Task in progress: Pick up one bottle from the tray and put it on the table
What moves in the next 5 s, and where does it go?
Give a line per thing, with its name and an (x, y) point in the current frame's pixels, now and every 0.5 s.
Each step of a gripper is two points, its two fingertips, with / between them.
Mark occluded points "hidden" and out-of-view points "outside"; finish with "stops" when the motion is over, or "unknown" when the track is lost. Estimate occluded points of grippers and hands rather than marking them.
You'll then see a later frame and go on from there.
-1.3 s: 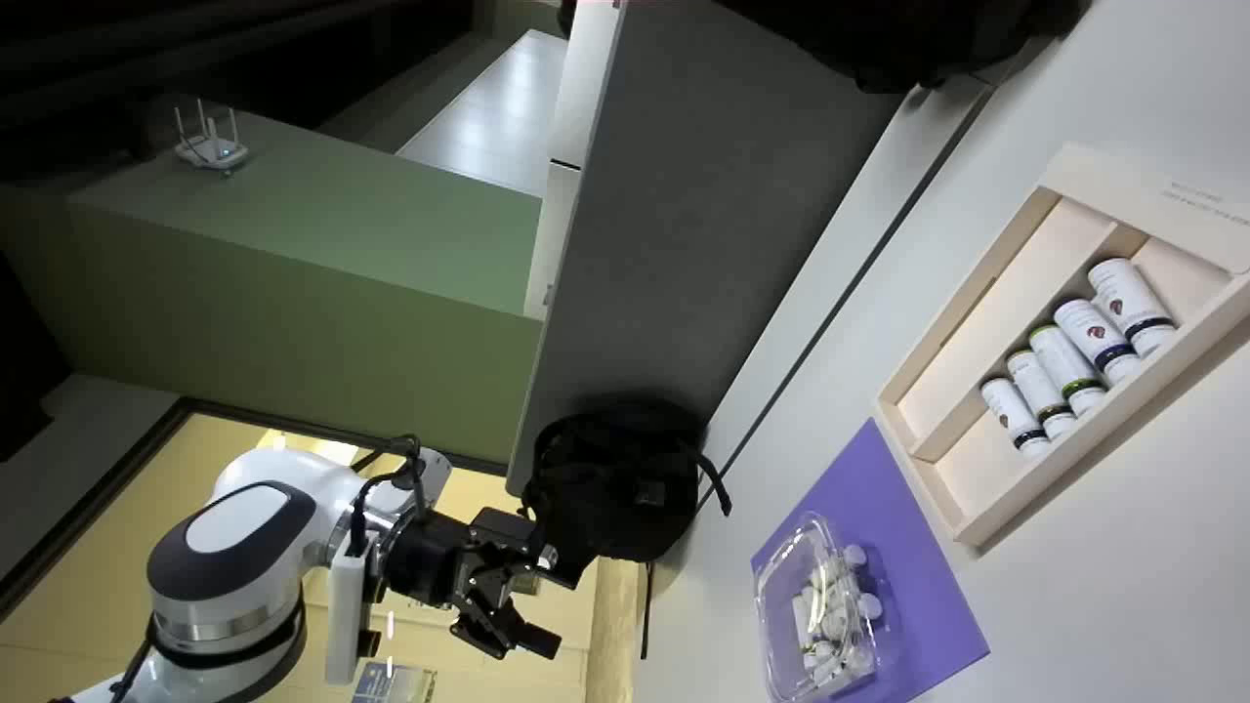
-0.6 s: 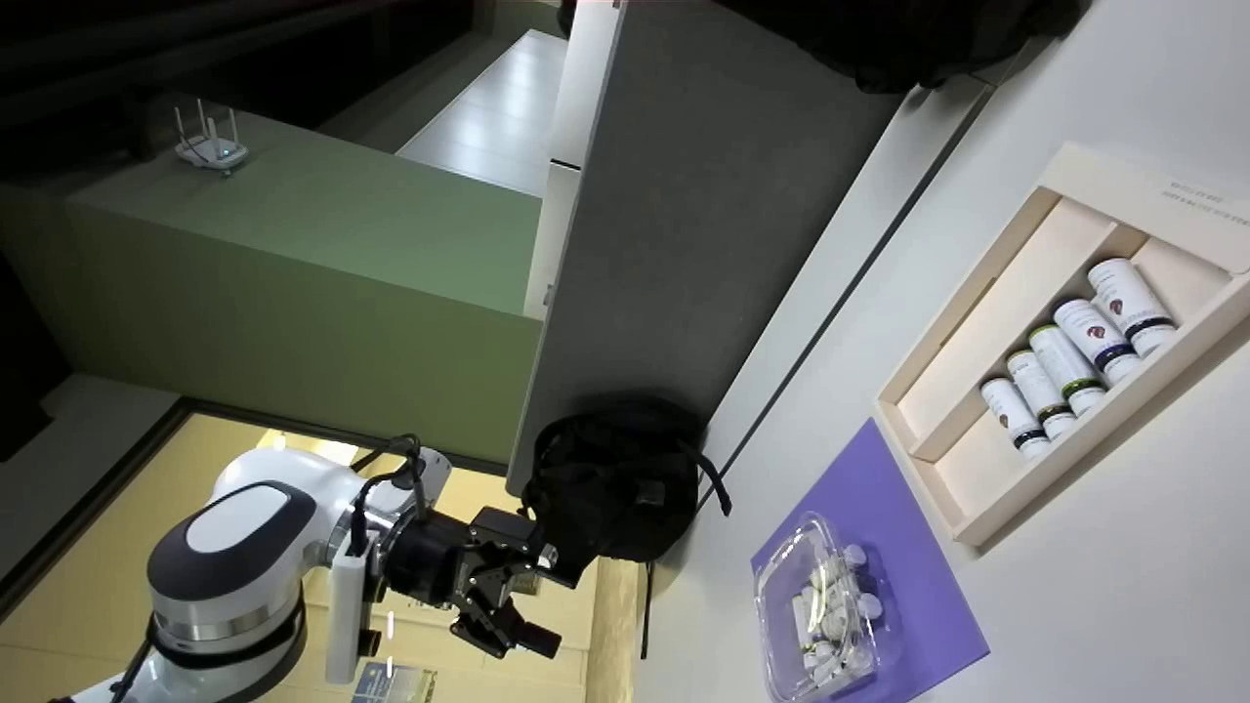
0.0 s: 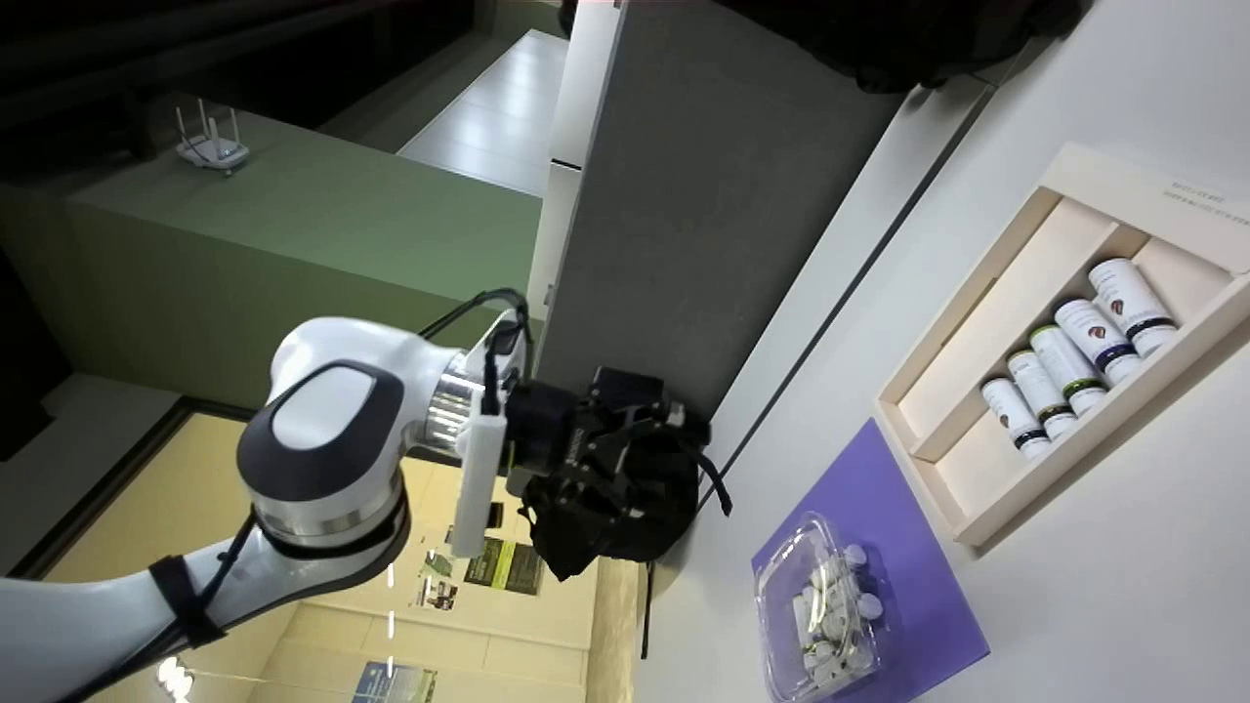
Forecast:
gripper: (705, 435)/(673, 506) (813, 390)/(767, 466) (829, 383)/(781, 458) (1003, 349)/(929, 425) (1042, 358)/(966, 430) (1024, 386)/(947, 445) (1001, 382)/(928, 436) (994, 391)/(922, 442) (1000, 407)/(924, 454) (1002, 411)/(922, 454) (981, 458)/(888, 481)

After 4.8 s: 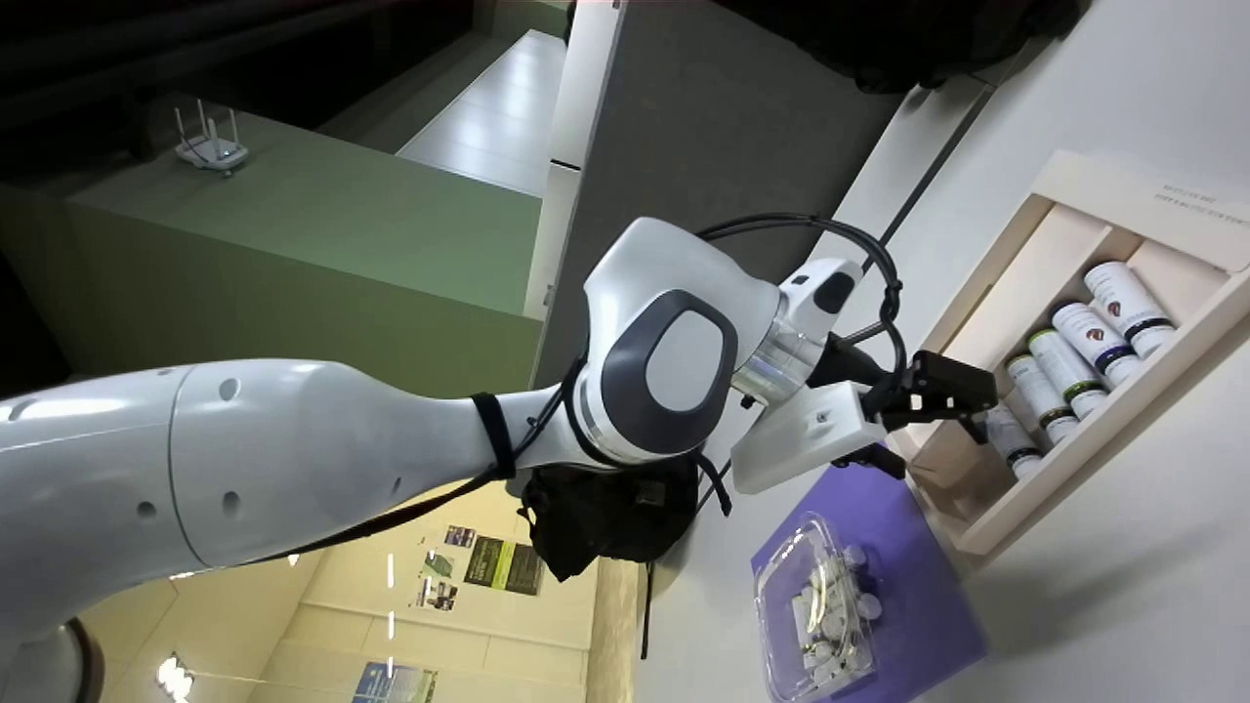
white bottle with dark band: (1010, 439) (1012, 445) (1012, 445) (1012, 445) (1012, 445) (1009, 448) (958, 437) (897, 421) (889, 438) (885, 458) (881, 478)
gripper: (996, 434)/(909, 467) (961, 459)/(864, 480) (978, 394)/(885, 436) (1006, 403)/(918, 452) (1000, 405)/(921, 471) (1020, 420)/(954, 485) (1027, 440)/(994, 471) (930, 408)/(899, 434) (835, 429)/(812, 450) (864, 465)/(842, 485) (892, 461)/(868, 485)

